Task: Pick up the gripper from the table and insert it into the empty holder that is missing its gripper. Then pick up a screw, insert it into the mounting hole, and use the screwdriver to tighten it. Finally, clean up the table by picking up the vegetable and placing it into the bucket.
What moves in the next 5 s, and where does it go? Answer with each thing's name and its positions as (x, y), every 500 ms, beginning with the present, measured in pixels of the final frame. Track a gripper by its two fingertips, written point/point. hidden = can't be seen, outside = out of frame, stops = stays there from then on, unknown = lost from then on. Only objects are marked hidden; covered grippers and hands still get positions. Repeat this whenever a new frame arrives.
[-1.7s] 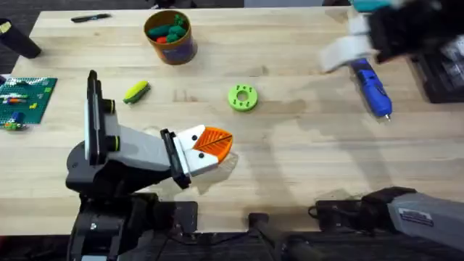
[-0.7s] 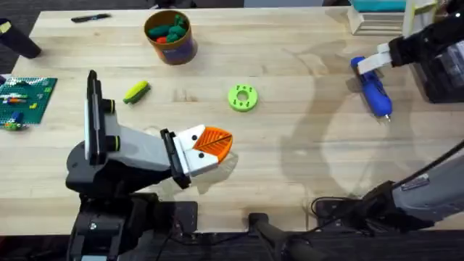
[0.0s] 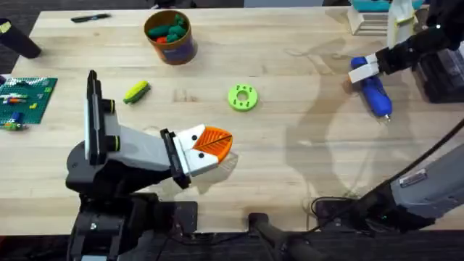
blue electric screwdriver: (372, 88) (371, 87) (373, 89) (357, 81) (327, 67) (297, 53) (252, 52) (196, 58) (171, 66) (170, 71) (170, 73)
right gripper: (350, 85)/(377, 68) (354, 81)/(375, 70) (358, 79)/(377, 73) (342, 66)/(360, 59) (312, 43)/(327, 35) (283, 21)/(294, 10) (236, 30)/(246, 10) (177, 58)/(187, 28) (152, 76)/(164, 38) (151, 81)/(164, 41) (151, 82)/(163, 44)

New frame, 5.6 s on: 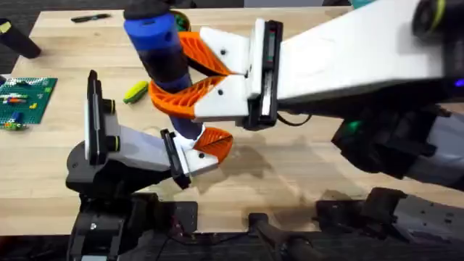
blue electric screwdriver: (169, 75) (168, 76) (169, 77) (169, 78) (167, 78) (165, 78) (162, 73) (181, 37) (258, 16) (284, 39) (290, 50)
right gripper: (149, 85)/(161, 47) (149, 86)/(160, 50) (149, 87)/(160, 51) (149, 88)/(160, 51) (148, 87)/(158, 52) (146, 86)/(156, 52) (143, 81)/(155, 46) (149, 28)/(162, 1) (232, 9)/(241, 5) (273, 43)/(279, 29) (277, 60)/(286, 40)

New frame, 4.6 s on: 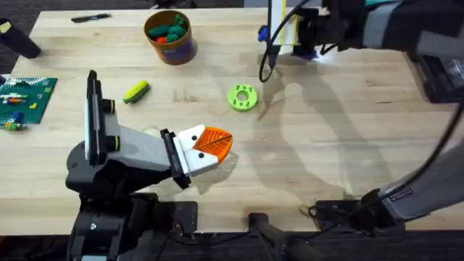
yellow and green toy corn: (137, 92) (137, 92) (137, 92) (137, 92) (137, 92) (137, 92) (137, 92) (137, 92) (137, 92) (136, 92) (125, 44)
left gripper: (231, 134)/(233, 136) (231, 132)/(232, 134) (229, 131)/(233, 137) (217, 117)/(234, 136) (184, 98)/(220, 115) (157, 89)/(193, 101) (140, 85)/(165, 99) (134, 85)/(152, 98) (135, 86)/(150, 97) (136, 87)/(148, 97) (122, 38)/(136, 45)
right gripper: (281, 49)/(287, 34) (276, 62)/(286, 42) (276, 69)/(290, 36) (283, 63)/(301, 34) (303, 39)/(330, 19) (316, 26)/(348, 8) (320, 24)/(350, 6) stops

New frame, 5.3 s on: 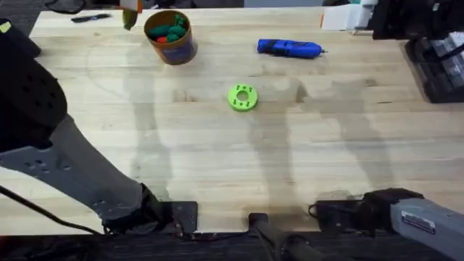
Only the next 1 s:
yellow and green toy corn: (130, 14) (156, 13) (165, 23)
left gripper: (125, 7)/(140, 12) (150, 4)/(166, 9) (160, 12)/(176, 17)

